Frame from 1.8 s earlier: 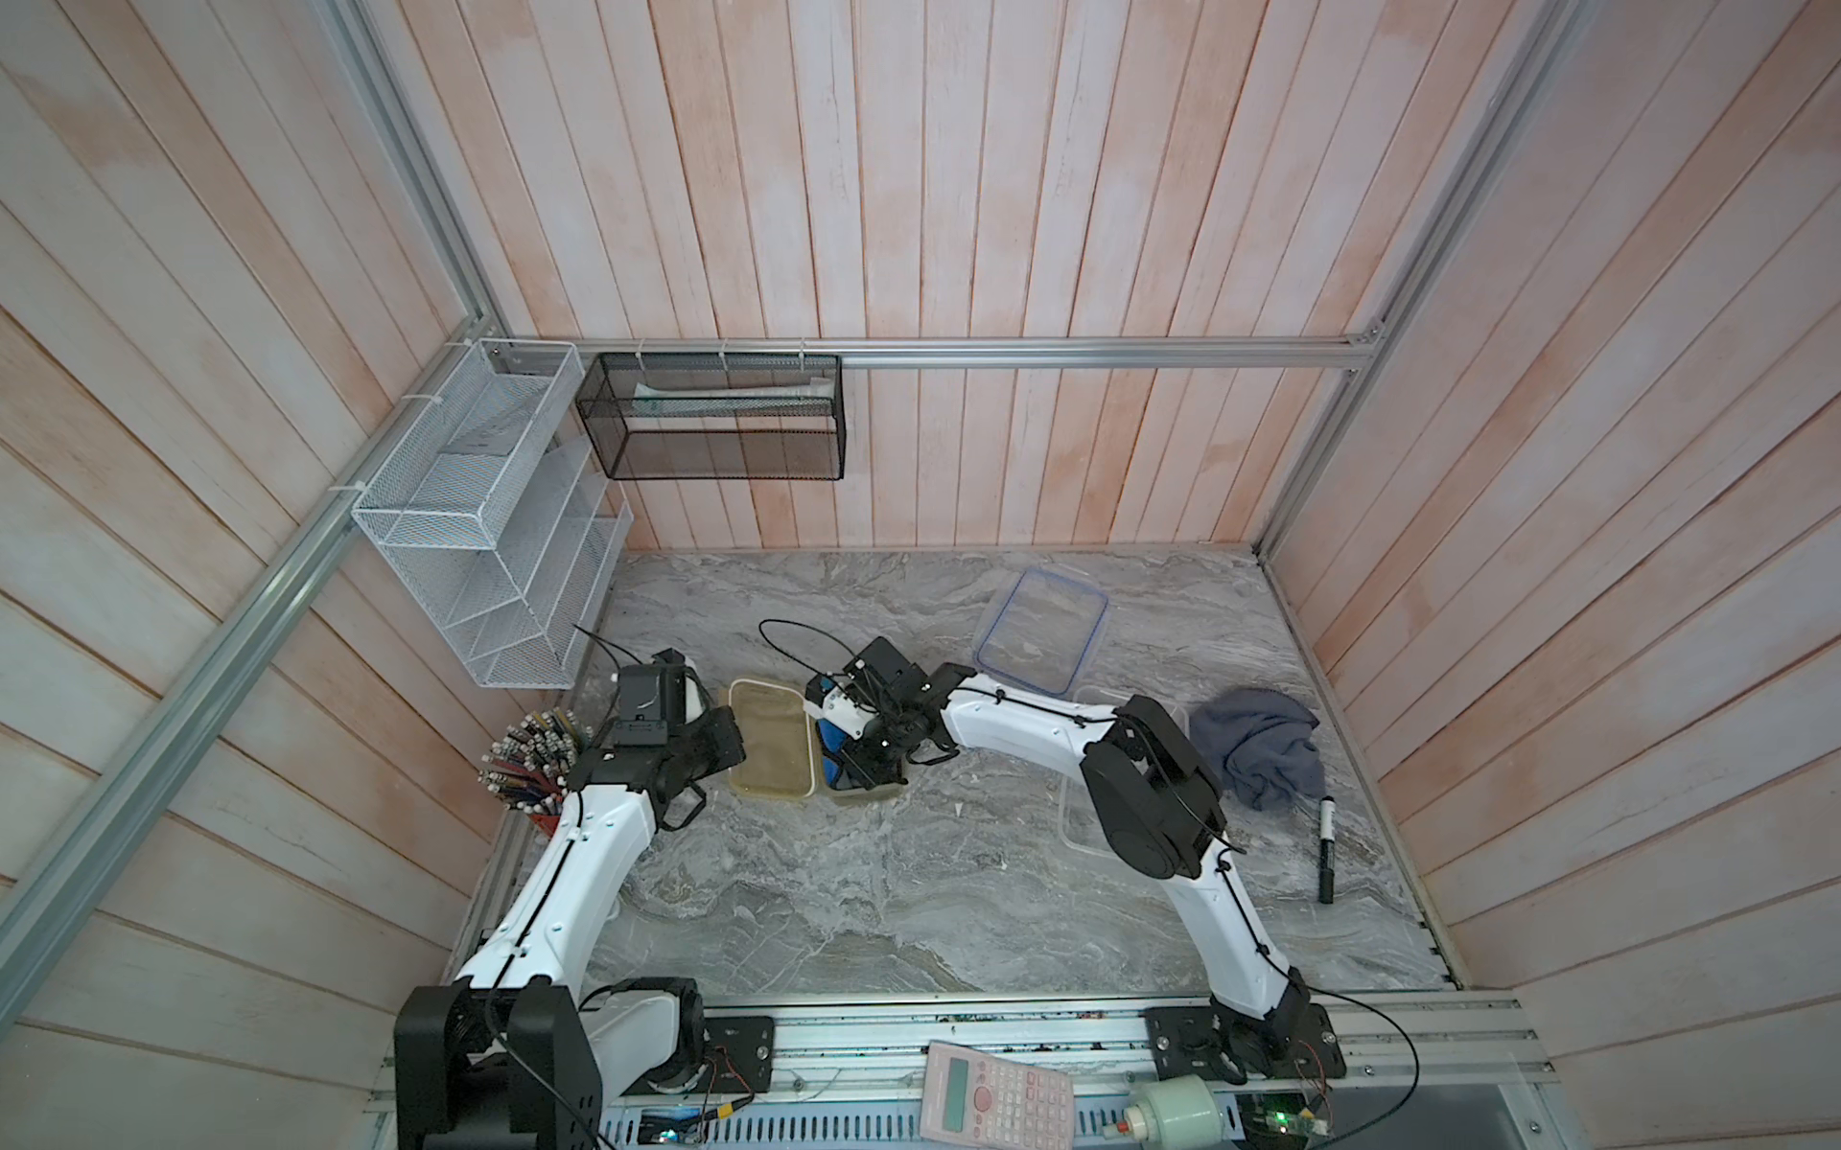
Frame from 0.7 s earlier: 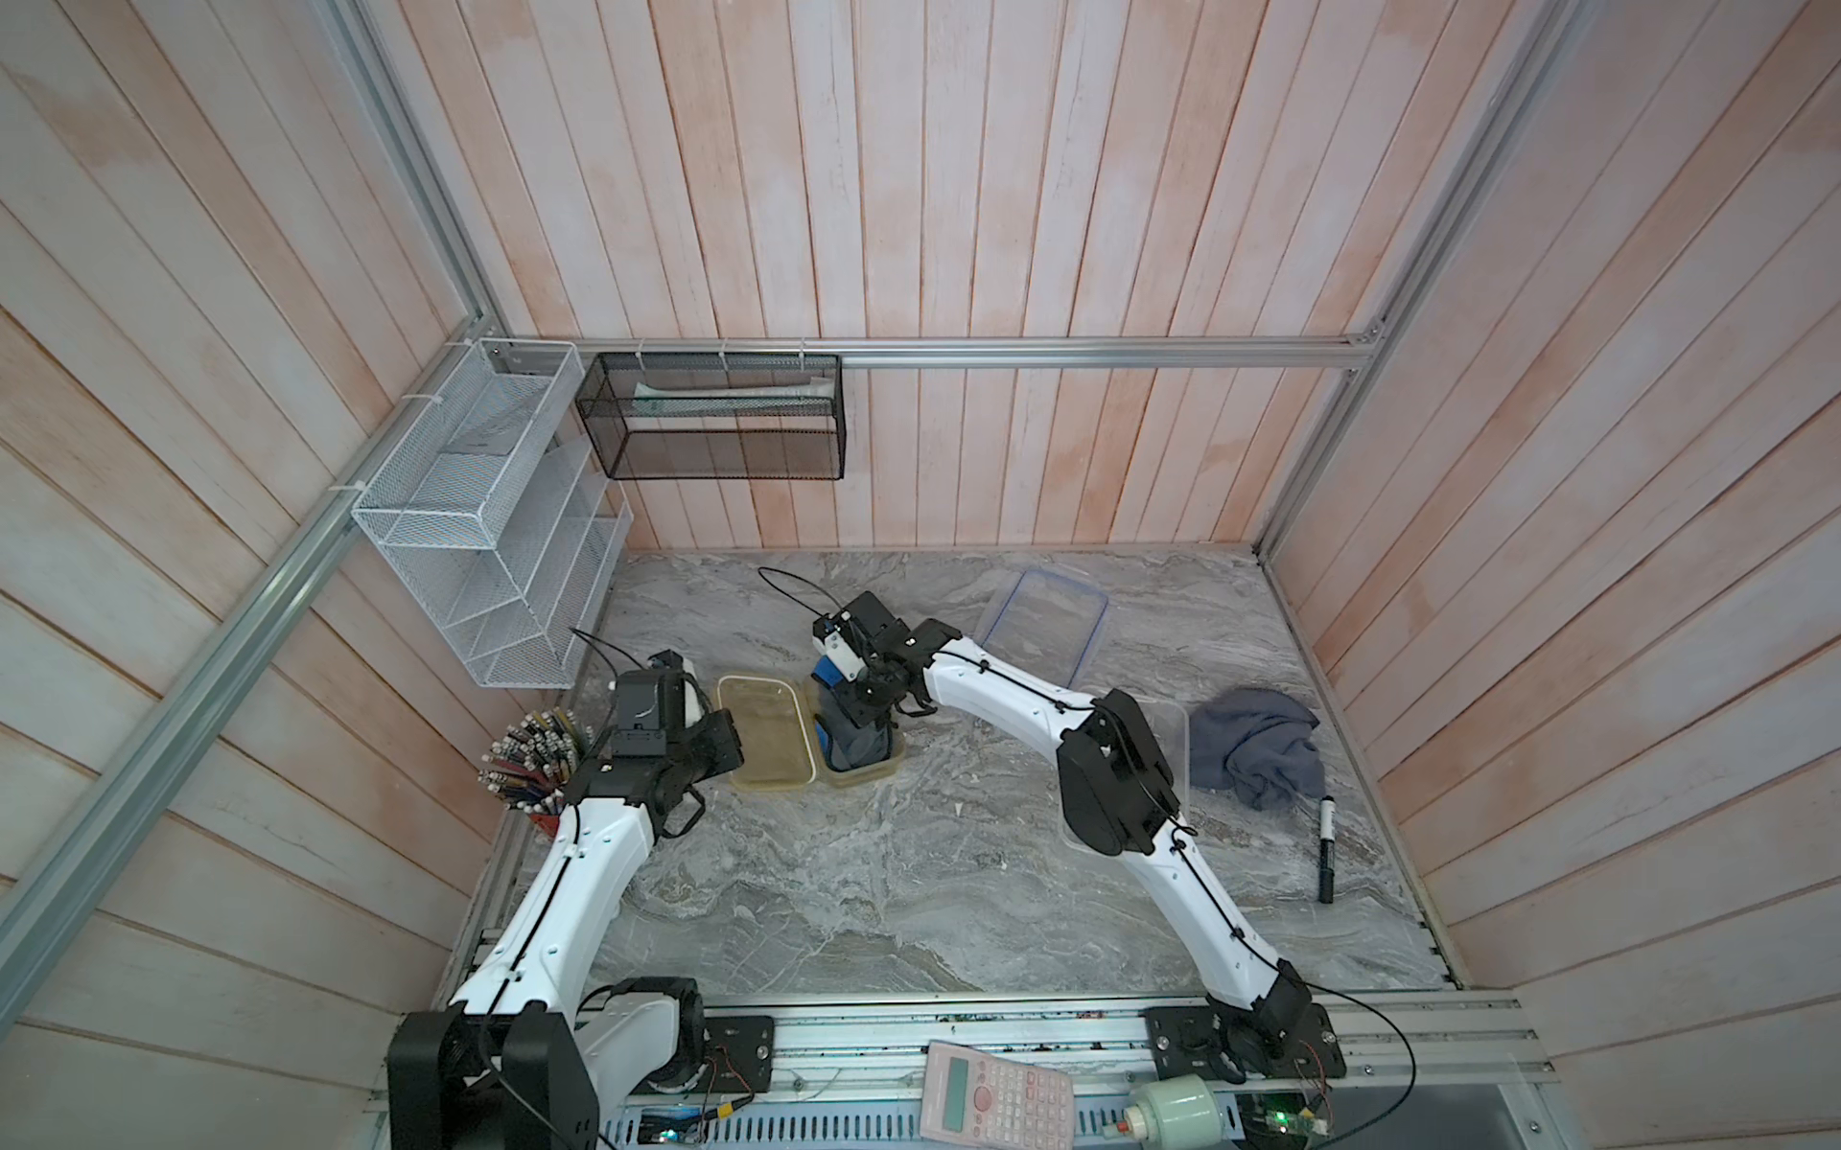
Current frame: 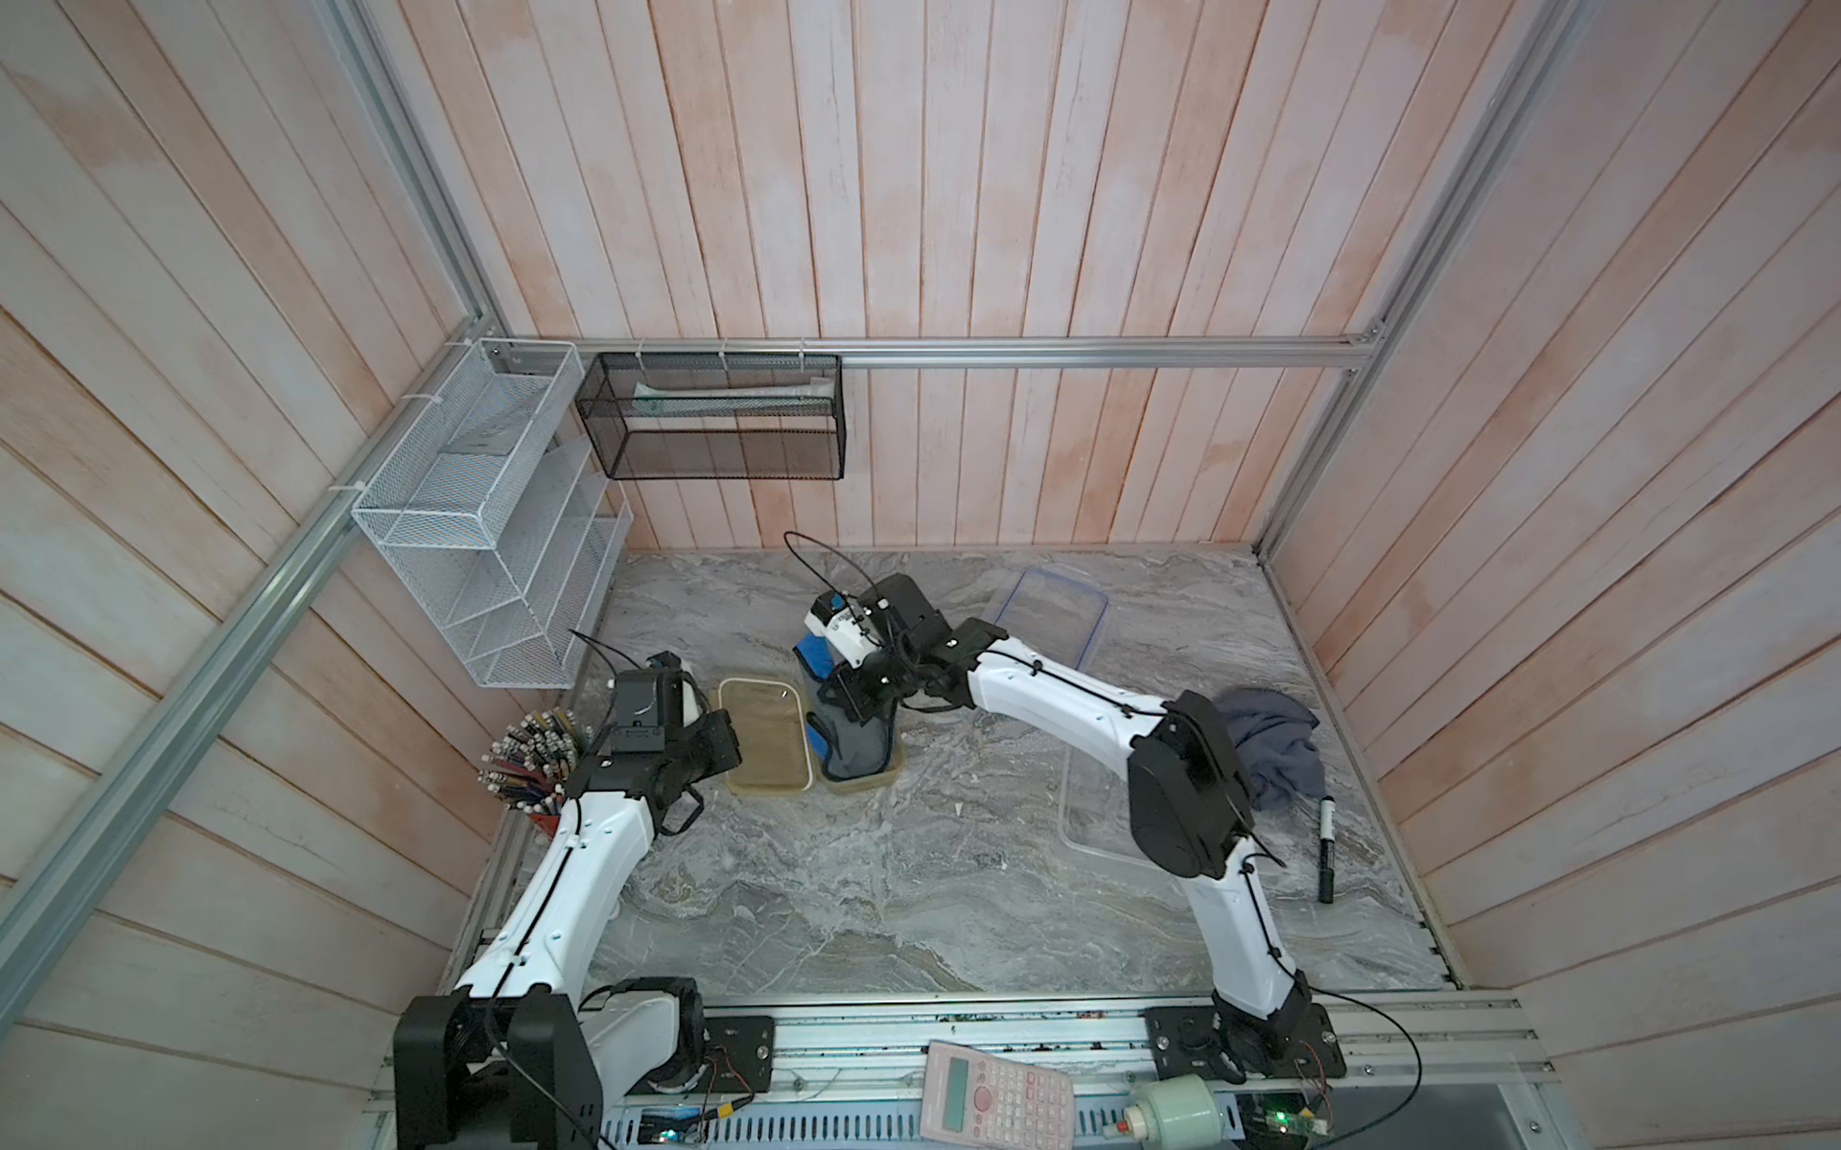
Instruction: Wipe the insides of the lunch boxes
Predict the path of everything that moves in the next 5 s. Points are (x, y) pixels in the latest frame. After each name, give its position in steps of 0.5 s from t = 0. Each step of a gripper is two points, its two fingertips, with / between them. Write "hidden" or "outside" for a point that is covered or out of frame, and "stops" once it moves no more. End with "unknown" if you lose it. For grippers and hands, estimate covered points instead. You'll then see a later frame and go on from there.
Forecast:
grey and blue cleaning cloth: (849, 722) (923, 664) (964, 729) (967, 768) (963, 762) stops
robot's left gripper: (722, 738)/(724, 738) (715, 729)/(716, 729) (710, 723)/(711, 723) (712, 723)/(713, 722) (716, 721)/(717, 720) (718, 715)/(722, 714) (714, 701)/(719, 699) (715, 705)/(720, 703) (713, 705)/(718, 703) (711, 706)/(721, 702) (698, 697)/(724, 688)
robot's right gripper: (819, 695)/(822, 693) (931, 611)/(935, 610) (956, 700)/(960, 699) (942, 741)/(960, 735) (937, 714)/(989, 698) (935, 695)/(988, 677) (944, 737)/(998, 717) (936, 695)/(992, 676) (930, 682)/(979, 670) (888, 717)/(924, 716) (880, 714)/(914, 712)

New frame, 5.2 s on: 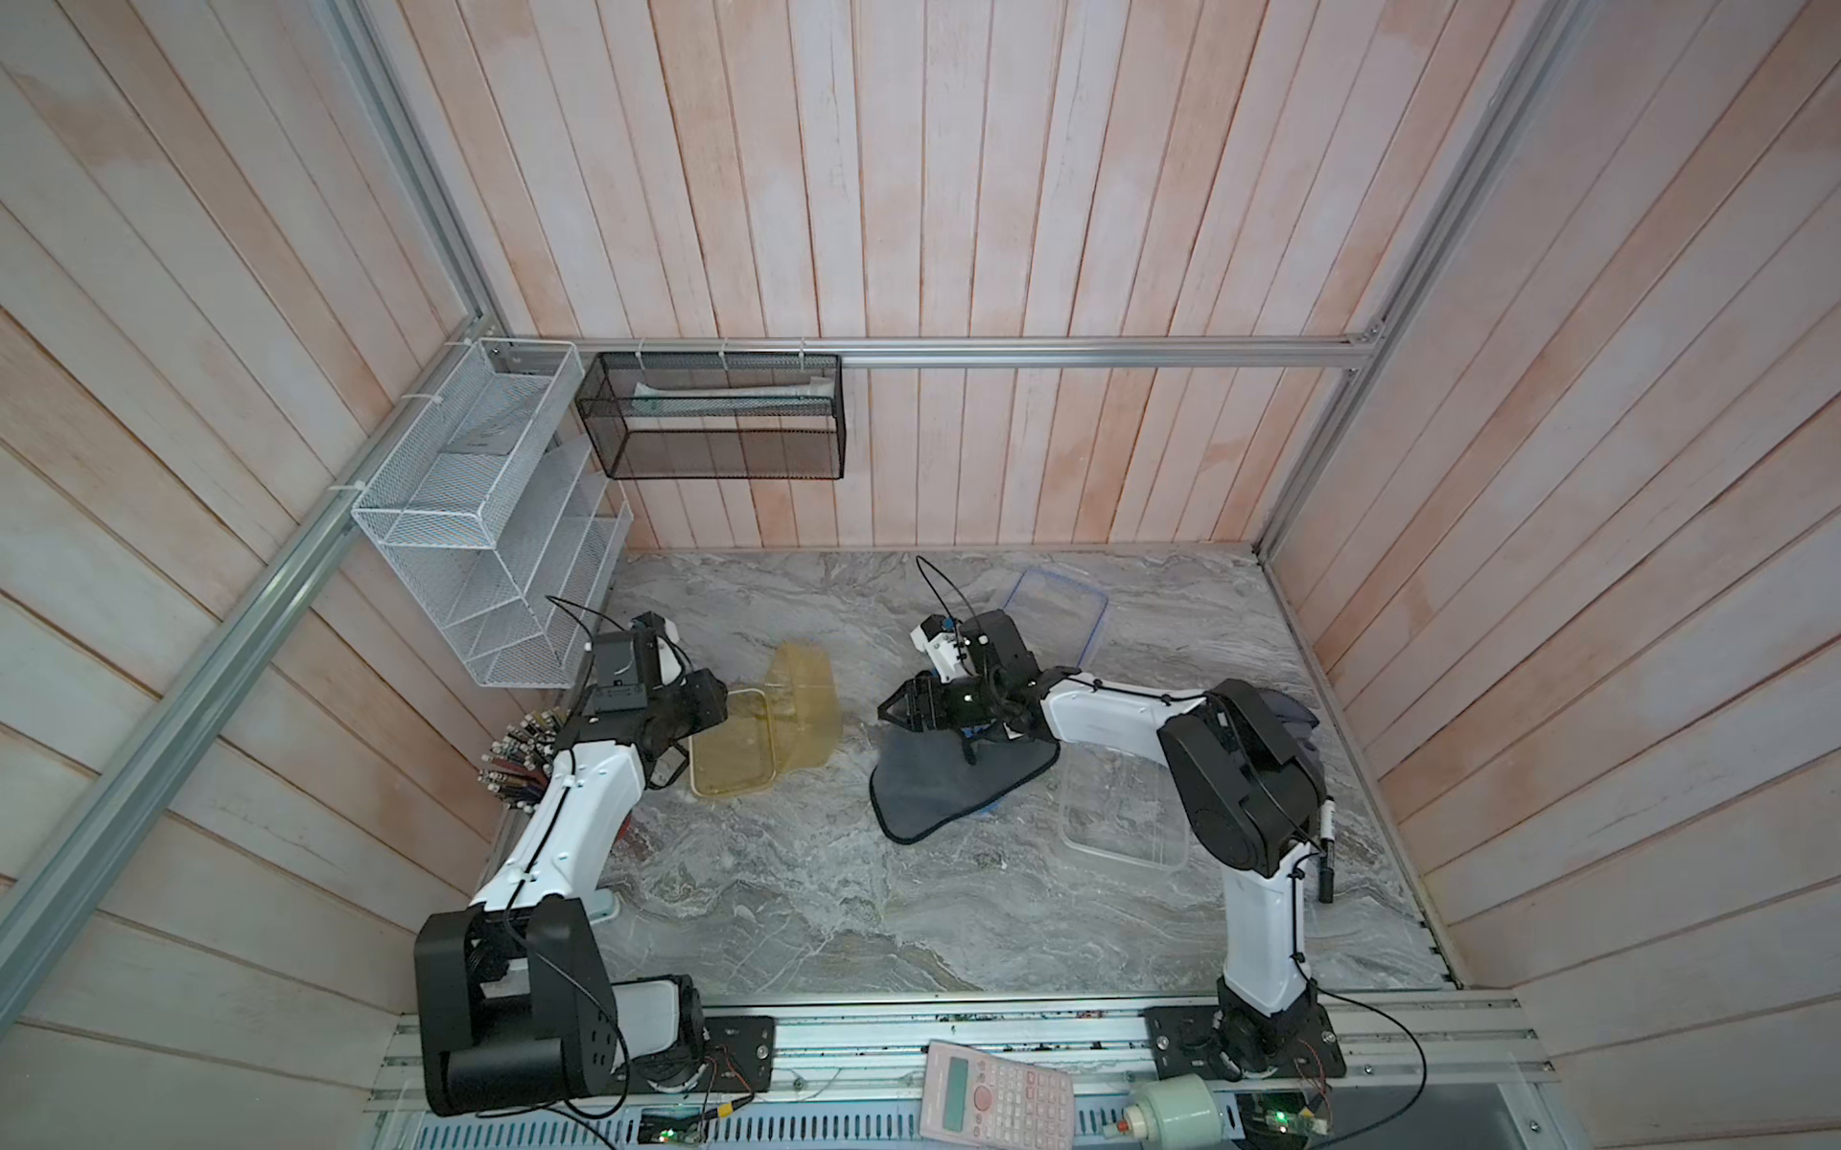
translucent yellow lunch box with hinged lid: (768, 724) (768, 724) (768, 724) (768, 724) (767, 705) (766, 678) (781, 678) (774, 699) (745, 709) (711, 710) (711, 704)
robot's left gripper: (700, 700)/(725, 690) (707, 702)/(737, 689) (753, 708)/(795, 693) (811, 709)/(832, 703) (821, 709)/(829, 709) (847, 724)/(851, 725) (852, 745)/(860, 749) (848, 762)/(862, 768) (833, 767)/(842, 769) (785, 749)/(793, 750) (785, 740)/(792, 741)
robot's right gripper: (879, 712)/(909, 710) (868, 717)/(903, 713) (867, 699)/(904, 692) (879, 708)/(917, 701) (916, 696)/(956, 687) (1033, 679)/(1089, 669) (1129, 724)/(1200, 721) stops

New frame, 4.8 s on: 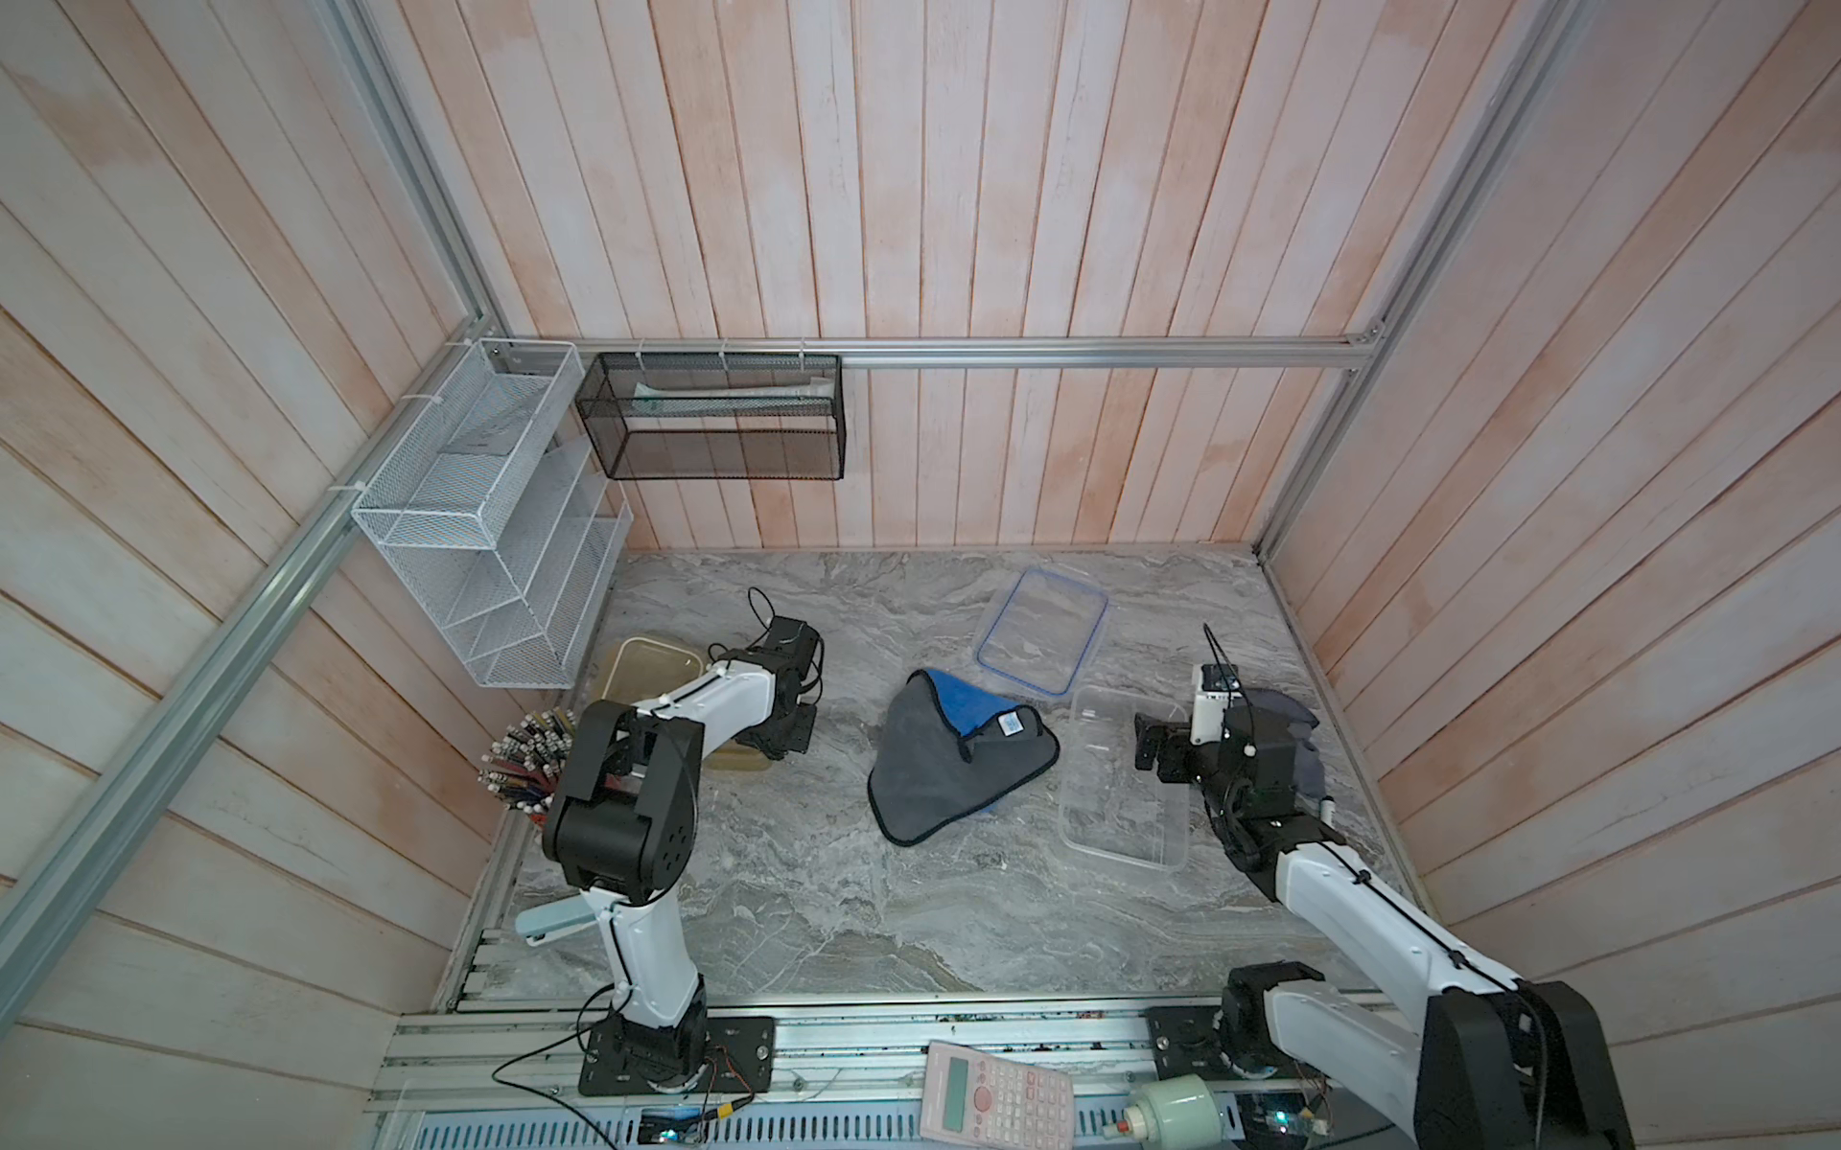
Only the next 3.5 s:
translucent yellow lunch box with hinged lid: (690, 704) (742, 704) (748, 708) (764, 712) stops
robot's left gripper: (773, 739)/(780, 741) (828, 750)/(835, 752) (816, 736)/(865, 743) (813, 692)/(880, 701) (717, 672)/(792, 672) (665, 691)/(738, 684) stops
robot's right gripper: (1140, 717)/(1211, 719) (1129, 723)/(1197, 723) (1148, 707)/(1218, 708) (1187, 723)/(1260, 731) (1186, 691)/(1257, 699) stops

